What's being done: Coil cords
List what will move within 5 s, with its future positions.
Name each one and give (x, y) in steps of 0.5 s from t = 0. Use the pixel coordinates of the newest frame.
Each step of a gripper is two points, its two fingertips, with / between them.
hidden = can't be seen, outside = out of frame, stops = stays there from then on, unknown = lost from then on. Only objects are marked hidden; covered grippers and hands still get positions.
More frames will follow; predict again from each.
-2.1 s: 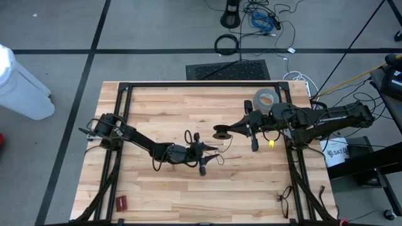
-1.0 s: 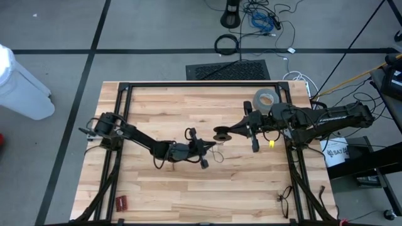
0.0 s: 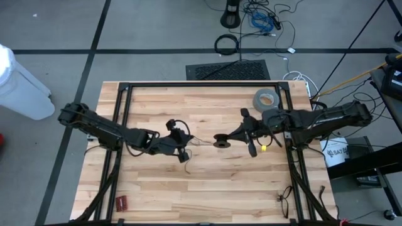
black spool: (222, 141) (217, 139) (215, 140) (213, 141) (211, 142) (205, 129) (204, 124) stops
thin dark cord: (195, 149) (197, 152) (195, 152) (193, 151) (191, 151) (195, 147) (199, 142) (204, 151) (207, 151) (211, 148) (214, 145)
robot's left gripper: (193, 136)/(193, 136) (194, 139)/(194, 140) (189, 136)/(189, 137) (193, 139)/(193, 140) (192, 135)/(192, 136) (195, 130)/(196, 130) (202, 125)/(202, 126) (209, 131)/(209, 132) (211, 133)/(211, 134) (212, 136)/(212, 137) (210, 143)/(211, 147)
robot's right gripper: (227, 137)/(227, 137) (222, 136)/(222, 136) (223, 142)/(223, 142) (217, 142)/(217, 142) (216, 141)/(216, 141) (212, 127)/(212, 127) (210, 123)/(210, 123) (209, 122)/(209, 122) (209, 122)/(209, 122) (208, 124)/(208, 124) (212, 124)/(212, 124)

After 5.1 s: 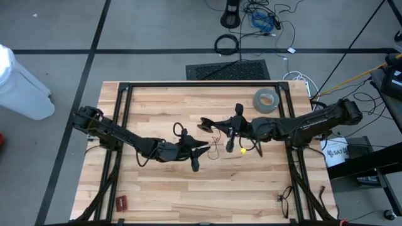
black spool: (206, 125) (208, 126) (209, 128) (209, 130) (209, 133) stops
thin dark cord: (215, 144) (216, 147) (218, 149) (217, 151) (216, 152) (217, 154) (217, 154) (219, 155) (219, 154) (222, 154) (223, 151)
robot's left gripper: (208, 143)/(210, 148) (206, 141)/(208, 146) (207, 143)/(209, 148) (207, 157)/(208, 162) (208, 163)/(208, 168) (209, 162)/(209, 167) (213, 148)/(214, 154) (216, 154)/(216, 159) (218, 154)/(217, 158) (221, 153)/(220, 157) (221, 154)/(220, 158)
robot's right gripper: (212, 124)/(212, 124) (215, 125)/(215, 125) (215, 126)/(215, 126) (215, 129)/(215, 129) stops

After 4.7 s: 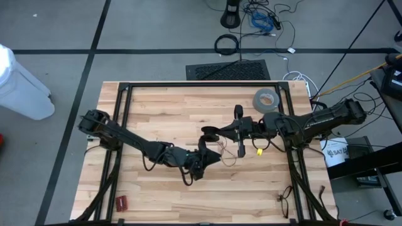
robot's left gripper: (221, 156)/(220, 159) (221, 154)/(221, 158) (213, 155)/(215, 160) (210, 138)/(213, 143) (220, 142)/(222, 147) (223, 145)/(223, 150) (223, 150)/(223, 151) (219, 150)/(220, 155) (217, 145)/(219, 152) (220, 145)/(221, 151) (220, 148)/(221, 149)

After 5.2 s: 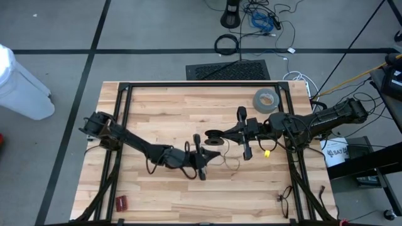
black spool: (214, 137) (214, 134) (221, 131) (226, 132) (225, 128) stops
thin dark cord: (227, 159) (223, 166) (216, 168) (214, 168) (215, 167) (217, 166) stops
robot's left gripper: (220, 153)/(220, 153) (210, 168)/(210, 168) (189, 176)/(189, 176) (189, 168)/(191, 175) (198, 150)/(202, 156) (220, 149)/(223, 156) (224, 156)/(227, 165) (224, 157)/(226, 166) (225, 159)/(227, 167) stops
robot's right gripper: (219, 135)/(219, 135) (219, 131)/(219, 131) (226, 129)/(226, 129) (231, 131)/(231, 131) (230, 126)/(230, 126) stops

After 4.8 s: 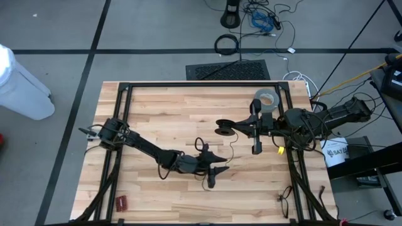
black spool: (225, 128) (225, 128) (225, 128) (225, 129) (224, 131) (220, 136) (217, 143) (217, 143) (212, 143) (205, 143) (200, 139)
thin dark cord: (219, 166) (219, 166) (217, 165) (210, 162) (197, 152) (188, 145) (184, 146) (182, 143) (184, 148) (186, 151) (190, 151)
robot's left gripper: (227, 160)/(228, 168) (227, 160)/(229, 166) (227, 162)/(228, 164) (217, 157)/(217, 157) (195, 145)/(195, 145) (186, 144)/(186, 144) (179, 141)/(179, 141) (177, 135)/(177, 135) (181, 135)/(181, 135) (183, 134)/(183, 134) (197, 132)/(197, 132)
robot's right gripper: (231, 125)/(231, 125) (231, 125)/(231, 125) (231, 125)/(231, 125) (231, 126)/(231, 126) (230, 128)/(230, 128) (224, 135)/(224, 135) (222, 140)/(222, 140) (222, 141)/(222, 141) (218, 141)/(218, 141) (212, 140)/(212, 140) (206, 137)/(206, 137)

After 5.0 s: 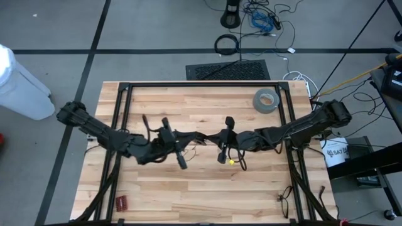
thin dark cord: (190, 151) (204, 155) (207, 158) (211, 161) (212, 163) (208, 163) (200, 161) (195, 160) (198, 160) stops
robot's left gripper: (197, 132)/(197, 132) (213, 143)/(213, 143) (212, 149)/(212, 149) (216, 149)/(216, 149) (218, 154)/(218, 155) (215, 159)/(216, 165) (210, 172)/(210, 177) (190, 193)/(190, 200) (185, 159)/(187, 164) (197, 151)/(200, 161) (198, 151)/(202, 160)

